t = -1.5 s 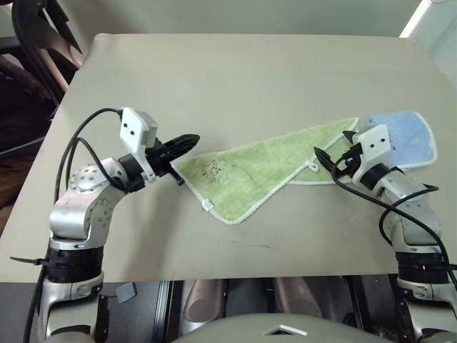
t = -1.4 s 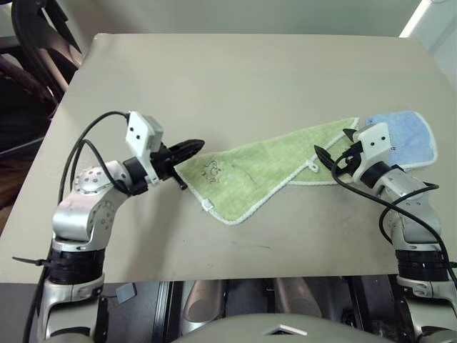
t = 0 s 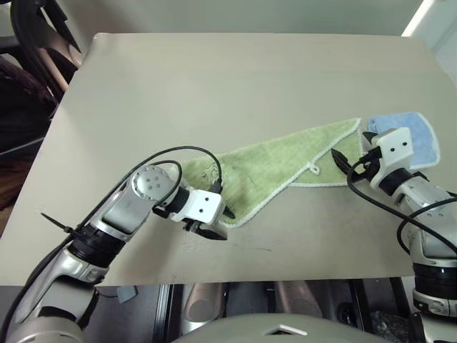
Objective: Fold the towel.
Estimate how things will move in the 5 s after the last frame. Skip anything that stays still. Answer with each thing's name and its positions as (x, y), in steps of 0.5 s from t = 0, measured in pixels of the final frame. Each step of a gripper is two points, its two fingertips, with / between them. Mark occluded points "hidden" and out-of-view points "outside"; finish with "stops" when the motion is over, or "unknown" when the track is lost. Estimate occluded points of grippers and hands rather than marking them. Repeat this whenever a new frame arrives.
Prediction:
green towel: (266, 169) (266, 168) (267, 166) (266, 166) (263, 165) (265, 164) (265, 164) (265, 164) (267, 152) (255, 104) (252, 63)
left gripper: (235, 217)/(227, 239) (228, 217)/(224, 228) (220, 212)/(219, 218) (214, 209)/(214, 213) (210, 209)/(210, 213) (208, 207)/(207, 210) (207, 206)/(207, 209) (208, 206)/(207, 209) (194, 161)/(195, 164) (140, 51)/(143, 54) (116, 28)/(119, 31)
right gripper: (331, 149)/(362, 133) (337, 149)/(366, 128) (345, 149)/(371, 123) (349, 148)/(372, 119) (346, 142)/(363, 112) (347, 138)/(356, 107) (350, 135)/(356, 110) (353, 128)/(355, 120) (361, 113)/(363, 109) (377, 70)/(379, 66) (401, 54)/(403, 49)

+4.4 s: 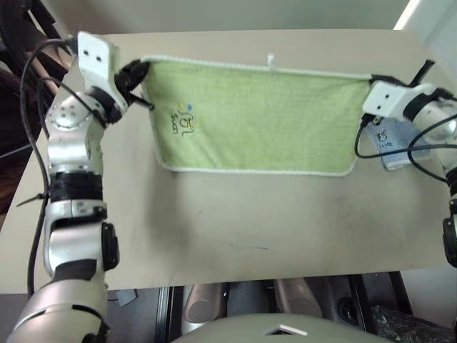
green towel: (256, 118) (253, 46) (247, 129) (241, 154) (239, 149) (239, 149) (239, 149) (239, 149) (239, 149) (278, 146) (253, 146)
left gripper: (146, 61)/(150, 64) (114, 7)/(117, 11) (125, 111)/(128, 114) (128, 142)/(132, 146) (141, 125)/(147, 131) (131, 122)/(152, 138) (109, 106)/(136, 120) (179, 134)/(194, 156) (207, 148)/(218, 173) (208, 149)/(218, 174) (215, 150)/(226, 175)
right gripper: (369, 80)/(371, 76) (408, 30)/(410, 25) (375, 148)/(377, 143) (356, 163)/(358, 159) (337, 130)/(341, 122) (338, 141)/(352, 121) (334, 158)/(356, 154) (322, 165)/(319, 148) (326, 164)/(321, 148) (368, 148)/(367, 142) (293, 138)/(296, 134)

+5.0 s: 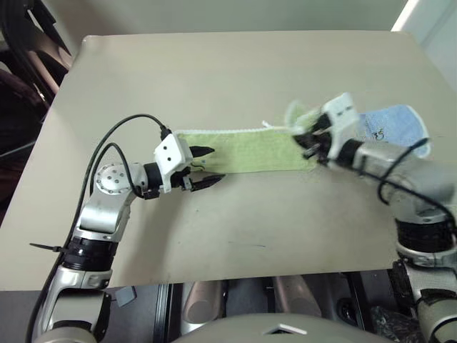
green towel: (253, 146) (246, 148) (244, 148) (244, 149) (244, 149) (244, 149) (228, 148) (234, 139) (249, 148) stops
left gripper: (215, 150)/(226, 175) (210, 154)/(222, 178) (195, 152)/(214, 163) (197, 172)/(201, 174) (195, 152)/(194, 163) (193, 144)/(194, 149) (169, 143)/(172, 146) (209, 108)/(211, 113) (268, 162)/(272, 165) (244, 127)/(268, 144) (236, 133)/(237, 136)
right gripper: (293, 138)/(296, 134) (261, 151)/(274, 139) (281, 128)/(289, 122) (278, 141)/(280, 138) (284, 117)/(286, 114) (283, 133)/(285, 130) (289, 145)/(291, 142) (308, 146)/(310, 143) (312, 144)/(313, 142) (310, 135)/(311, 132) (257, 135)/(258, 132)

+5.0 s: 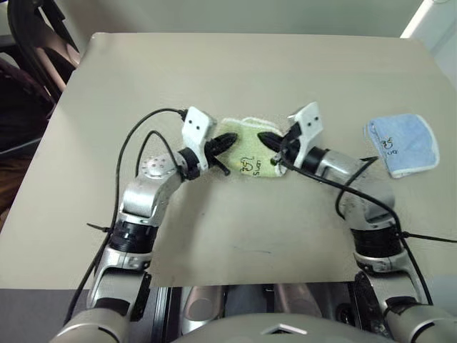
green towel: (249, 149) (249, 150) (254, 151) (261, 152) (269, 152) (167, 156) (64, 160) (70, 166) (123, 165) (94, 164) (63, 175)
left gripper: (236, 133)/(237, 136) (236, 146)/(237, 149) (235, 138)/(235, 142) (246, 145)/(244, 150) (255, 153)/(253, 158) (156, 163)/(156, 167) (57, 173)/(60, 177) (88, 168)/(91, 172) (159, 186)/(186, 180) (116, 156)/(119, 161) (54, 191)/(58, 194)
right gripper: (257, 135)/(258, 132) (261, 156)/(263, 153) (278, 155)/(280, 152) (293, 161)/(294, 159) (308, 166)/(309, 164) (305, 163)/(306, 160) (301, 160)/(303, 157) (296, 161)/(297, 159) (291, 161)/(293, 159) (283, 154)/(284, 152) (278, 155)/(279, 152)

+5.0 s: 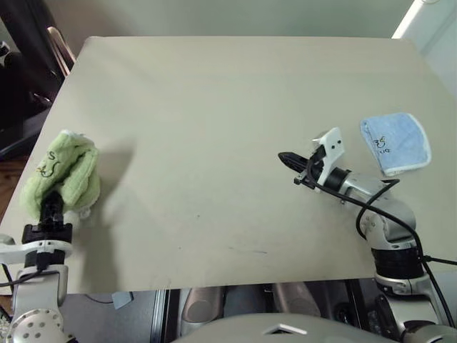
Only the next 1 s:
green towel: (63, 175) (100, 175) (95, 181)
left gripper: (54, 191)/(58, 194) (95, 185)/(99, 189) (109, 210)/(110, 217)

